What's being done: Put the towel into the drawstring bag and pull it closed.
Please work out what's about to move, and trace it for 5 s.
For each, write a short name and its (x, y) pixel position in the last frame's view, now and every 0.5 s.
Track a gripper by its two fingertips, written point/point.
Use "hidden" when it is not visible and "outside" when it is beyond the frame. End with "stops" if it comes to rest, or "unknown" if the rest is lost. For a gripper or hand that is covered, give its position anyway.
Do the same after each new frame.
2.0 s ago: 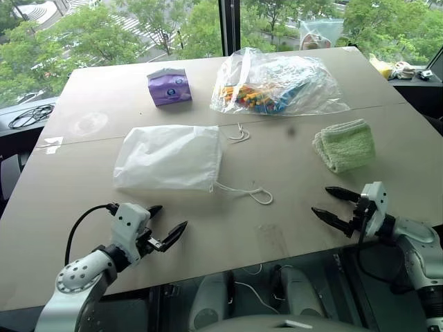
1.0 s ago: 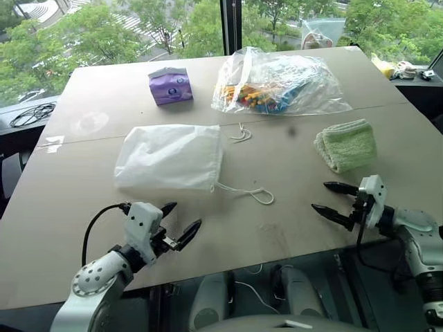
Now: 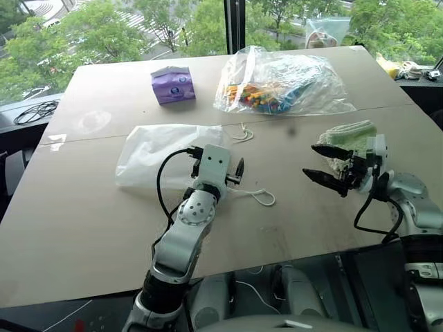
white drawstring bag: (171, 158) (166, 156) (160, 154) (154, 153) (166, 143) (179, 133) (180, 132) (179, 133) (188, 135) (195, 128) (202, 121)
green towel: (345, 145) (345, 145) (345, 145) (345, 145) (345, 145) (345, 145) (339, 149) (319, 145) (312, 144) (281, 145) (251, 146)
left gripper: (211, 152)/(243, 158) (205, 150)/(233, 155) (196, 148)/(220, 156) (188, 147)/(208, 156) (190, 135)/(202, 141) (191, 124)/(196, 126) (192, 123)/(196, 124) (192, 123)/(195, 124) (206, 128)/(210, 129) (210, 116)/(212, 117) (213, 103)/(215, 105)
right gripper: (302, 169)/(311, 147) (301, 175)/(308, 149) (301, 178)/(307, 151) (301, 180)/(307, 153) (319, 160)/(336, 139) (336, 141)/(365, 126) (345, 145)/(352, 143) (313, 146)/(316, 144) (311, 149)/(314, 147) (282, 148)/(285, 147) (253, 148)/(255, 147)

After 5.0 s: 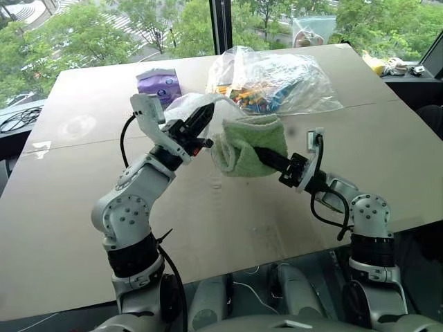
white drawstring bag: (202, 121) (204, 92) (207, 64) (250, 73) (252, 95) (255, 97) (254, 97) (256, 99) (264, 101) (274, 107) (275, 110)
green towel: (251, 146) (240, 142) (230, 134) (261, 92) (281, 98) (300, 113) (306, 113) (314, 110) (293, 136) (253, 165) (253, 159)
left gripper: (213, 103)/(215, 105) (229, 116)/(230, 119) (242, 132)/(244, 134) (240, 134)/(241, 136) (211, 172)/(211, 174) (217, 127)/(218, 133) (242, 122)/(246, 142) (247, 102)/(251, 122) (250, 100)/(251, 105) (256, 95)/(257, 98) (257, 99)/(257, 101)
right gripper: (253, 148)/(255, 147) (243, 145)/(245, 143) (234, 139)/(236, 137) (267, 93)/(269, 91) (285, 100)/(288, 98) (305, 113)/(307, 111) (309, 114)/(312, 112) (319, 112)/(322, 110) (297, 137)/(299, 135) (252, 167)/(254, 165) (251, 163)/(253, 160)

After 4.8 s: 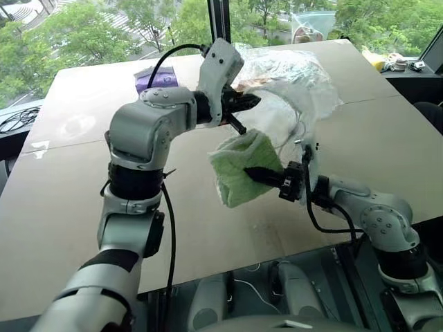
white drawstring bag: (280, 113) (266, 107) (260, 107) (255, 135) (256, 134) (257, 133) (258, 116) (231, 103) (217, 105) (224, 102) (232, 93)
green towel: (246, 167) (263, 148) (296, 92) (258, 131) (246, 147) (234, 163) (240, 151) (260, 125) (251, 120) (231, 140) (235, 141)
left gripper: (260, 98)/(261, 100) (251, 100)/(251, 103) (242, 100)/(242, 103) (244, 115)/(244, 118) (245, 116)/(245, 119) (246, 117)/(247, 120) (248, 117)/(249, 120) (226, 115)/(227, 117) (208, 102)/(209, 105) (215, 100)/(215, 103) (231, 110)/(231, 113)
right gripper: (243, 170)/(245, 168) (263, 151)/(266, 149) (305, 93)/(308, 91) (258, 147)/(260, 145) (251, 154)/(253, 152) (244, 162)/(246, 160) (249, 150)/(251, 149) (265, 131)/(268, 129) (258, 132)/(261, 130) (244, 154)/(246, 152) (243, 151)/(246, 148)

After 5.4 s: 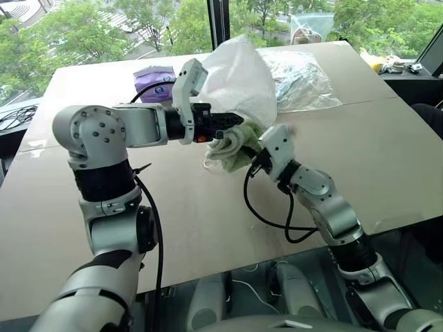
white drawstring bag: (239, 86) (237, 69) (222, 64) (213, 68) (205, 75) (229, 52) (237, 55) (231, 77) (219, 104) (236, 117) (232, 114)
green towel: (237, 142) (263, 102) (261, 92) (252, 88) (243, 83) (261, 93) (261, 112) (253, 113) (254, 87) (246, 130) (251, 147)
left gripper: (244, 118)/(244, 121) (248, 134)/(248, 137) (245, 128)/(245, 131) (246, 127)/(246, 130) (248, 129)/(248, 131) (253, 112)/(253, 115) (243, 93)/(243, 96) (224, 95)/(224, 98) (206, 119)/(206, 122) (226, 134)/(226, 137) (242, 142)/(242, 145)
right gripper: (242, 148)/(245, 146) (270, 110)/(272, 108) (270, 103)/(272, 102) (261, 100)/(264, 98) (253, 94)/(256, 92) (263, 103)/(266, 101) (264, 125)/(266, 122) (263, 131)/(266, 129) (267, 106)/(270, 104) (255, 140)/(257, 138) (257, 149)/(260, 147)

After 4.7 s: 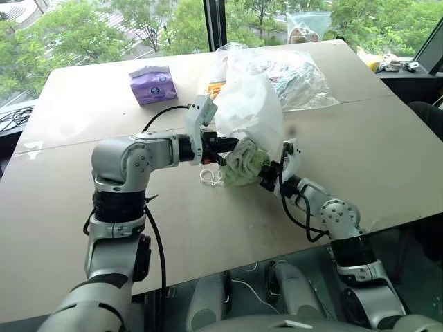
white drawstring bag: (248, 121) (221, 110) (203, 127) (201, 139) (203, 142) (189, 150) (187, 169) (197, 141) (195, 145) (195, 148) (189, 160)
green towel: (244, 161) (255, 137) (243, 142) (240, 157) (239, 162) (223, 154) (216, 159) (230, 151) (234, 149) (228, 147) (218, 148)
left gripper: (239, 140)/(239, 143) (243, 144)/(243, 147) (253, 149)/(253, 152) (234, 160)/(234, 163) (230, 164)/(230, 166) (231, 172)/(231, 174) (237, 180)/(237, 182) (240, 157)/(240, 160) (234, 150)/(234, 153) (233, 151)/(233, 154) (236, 156)/(236, 159)
right gripper: (249, 166)/(252, 164) (262, 138)/(265, 136) (246, 146)/(248, 144) (247, 166)/(261, 154) (244, 171)/(253, 161) (224, 153)/(227, 149) (218, 157)/(221, 155) (237, 145)/(241, 140) (245, 160)/(258, 145) (234, 162)/(249, 149) (223, 157)/(229, 153)

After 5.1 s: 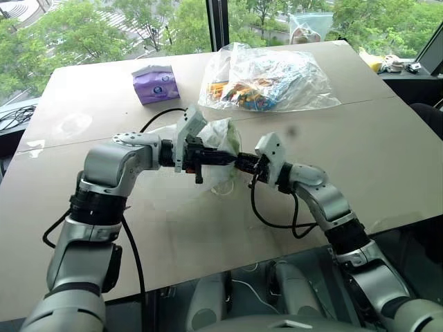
white drawstring bag: (187, 163) (173, 180) (219, 128) (211, 111) (221, 111) (218, 123) (216, 124) (217, 124) (217, 126) (213, 128) (208, 131)
green towel: (216, 149) (203, 163) (237, 133) (226, 120) (235, 113) (237, 122) (235, 124) (235, 125) (236, 127) (233, 131) (228, 136)
left gripper: (237, 157)/(237, 160) (237, 165)/(237, 168) (242, 170)/(242, 173) (219, 122)/(219, 125) (225, 102)/(225, 105) (229, 108)/(229, 111) (228, 112)/(228, 115) (228, 113)/(228, 116) (228, 114)/(228, 116) (213, 123)/(215, 127) (179, 142)/(183, 152)
right gripper: (221, 156)/(224, 154) (210, 169)/(213, 167) (237, 141)/(242, 138) (236, 129)/(255, 123) (236, 138)/(255, 122) (260, 112)/(282, 102) (270, 136)/(289, 121) (255, 154)/(276, 136) (258, 143)/(270, 135) (270, 133)/(274, 131) (277, 124)/(280, 122)

